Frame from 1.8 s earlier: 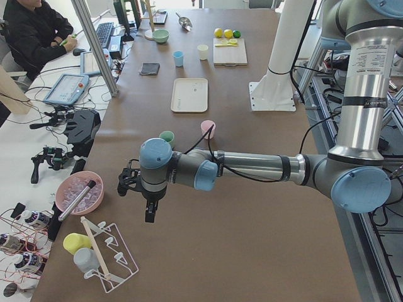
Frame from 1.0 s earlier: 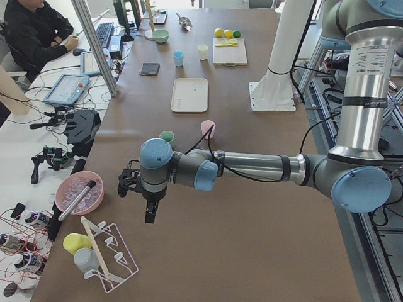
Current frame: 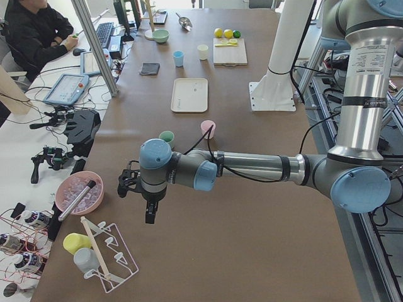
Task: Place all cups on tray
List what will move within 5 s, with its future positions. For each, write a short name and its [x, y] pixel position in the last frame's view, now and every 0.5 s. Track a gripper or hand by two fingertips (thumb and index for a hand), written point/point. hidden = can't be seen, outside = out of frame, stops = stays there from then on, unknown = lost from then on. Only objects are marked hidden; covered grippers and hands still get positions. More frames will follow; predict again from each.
robot's left gripper: [151, 220]/[156, 197] [153, 222]/[157, 199] [154, 224]/[157, 202] [154, 224]/[158, 201] [154, 223]/[158, 200] [154, 222]/[158, 200] [154, 214]/[158, 192] [152, 197]/[158, 177] [154, 168]/[155, 151] [166, 152]/[168, 138] [169, 151]/[171, 138]

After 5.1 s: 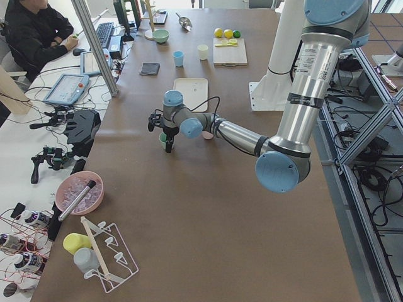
green cup: [167, 140] [167, 140] [167, 140] [165, 138] [162, 136] [156, 115] [166, 108] [175, 101] [179, 100] stops
human hand on the left: [55, 42]/[52, 45] [55, 42]/[52, 45] [55, 42]/[52, 45] [55, 42]/[52, 45] [55, 42]/[52, 45] [55, 42]/[52, 45] [55, 42]/[52, 46] [55, 42]/[52, 46] [69, 33]/[68, 34] [90, 17]/[95, 16] [92, 16]/[97, 15]
robot's left gripper: [169, 152]/[171, 139] [166, 150]/[169, 137] [165, 152]/[167, 142] [164, 145]/[165, 144] [160, 139]/[160, 138] [153, 116]/[153, 116] [165, 102]/[165, 102] [178, 101]/[178, 101] [180, 103]/[180, 102] [180, 105]/[179, 102] [172, 103]/[172, 92]
robot's right gripper: [194, 7]/[195, 2] [194, 7]/[195, 2] [194, 7]/[195, 2] [194, 7]/[195, 2] [194, 7]/[195, 2] [194, 7]/[195, 2] [194, 7]/[194, 2] [193, 7]/[194, 2] [193, 7]/[194, 2] [193, 7]/[194, 2] [187, 12]/[188, 7]

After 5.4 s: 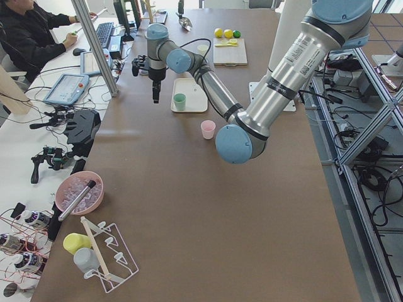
human hand on the left: [92, 16]/[97, 15] [92, 16]/[96, 14] [89, 16]/[93, 14] [82, 18]/[86, 16] [73, 26]/[75, 25] [62, 37]/[60, 38] [58, 42]/[55, 43] stops
robot's left gripper: [157, 103]/[158, 91] [153, 126]/[154, 110] [147, 129]/[150, 114] [145, 126]/[148, 110] [137, 120]/[141, 105] [135, 122]/[139, 107] [135, 119]/[140, 104] [135, 117]/[140, 102] [136, 115]/[141, 100] [136, 113]/[142, 98] [136, 112]/[142, 97]
robot's right gripper: [182, 18]/[183, 14] [190, 17]/[192, 13] [191, 18]/[192, 14] [191, 19]/[192, 16] [191, 33]/[191, 27] [196, 42]/[196, 36] [201, 43]/[201, 37] [203, 47]/[203, 41] [205, 50]/[205, 45] [203, 49]/[203, 49] [198, 47]/[198, 46]

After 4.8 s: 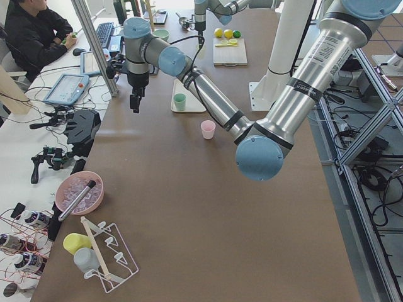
cream cup: [199, 47] hidden hidden hidden hidden hidden hidden [196, 79] stops
robot's left gripper: [136, 112]/[142, 97] [137, 111]/[142, 96] [140, 114]/[146, 99] [154, 119]/[159, 105] [178, 132]/[181, 117] [192, 133]/[193, 118] [199, 130]/[199, 116] [206, 134]/[206, 121] [208, 138]/[209, 126] [208, 137]/[209, 131] [206, 127]/[207, 127]
robot's right gripper: [201, 48]/[201, 48] [194, 51]/[194, 50] [194, 65]/[194, 65] [198, 73]/[198, 73] [197, 74]/[197, 74] [197, 75]/[197, 74] [194, 74]/[194, 68] [187, 60]/[190, 54] [185, 53]/[188, 47] [184, 51]/[187, 45] [183, 48]/[186, 43]

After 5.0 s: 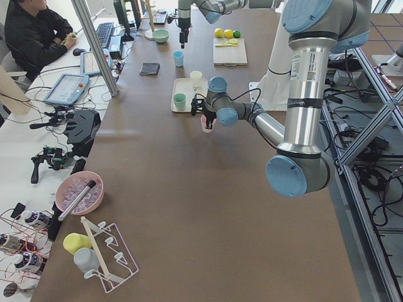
pink cup: [207, 123] [205, 111] [202, 100] [200, 94] [200, 96] stops
robot's left gripper: [207, 129]/[207, 128] [196, 105]/[196, 105] [199, 95]/[199, 95] [202, 99]/[202, 99] [199, 102]/[199, 101] [197, 104]/[197, 98] [193, 99]/[194, 88] [189, 97]/[190, 86] stops
robot's right gripper: [183, 49]/[186, 43] [182, 47]/[185, 41] [181, 44]/[184, 38] [177, 43]/[180, 37] [176, 43]/[179, 36] [176, 43]/[179, 37] [174, 46]/[177, 39] [174, 53]/[176, 46] [176, 53]/[178, 47] [180, 57]/[182, 51] [181, 57]/[181, 55]

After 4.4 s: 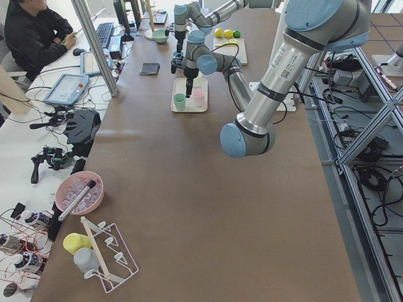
robot's left gripper: [187, 98]/[188, 87] [187, 97]/[188, 87] [186, 98]/[187, 87] [180, 100]/[182, 89] [175, 104]/[178, 93] [172, 107]/[175, 96] [171, 108]/[174, 97] [171, 108]/[174, 98] [171, 108]/[174, 97] [163, 106]/[167, 94] [149, 115]/[155, 102]
robot's right gripper: [180, 56]/[182, 50] [181, 58]/[182, 55] [177, 53]/[177, 53] [173, 55]/[174, 55] [178, 68]/[178, 67] [180, 73]/[180, 72] [181, 74]/[182, 74] [183, 77]/[183, 75] [179, 72]/[182, 66] [177, 49]/[180, 43] [182, 26]/[183, 20]

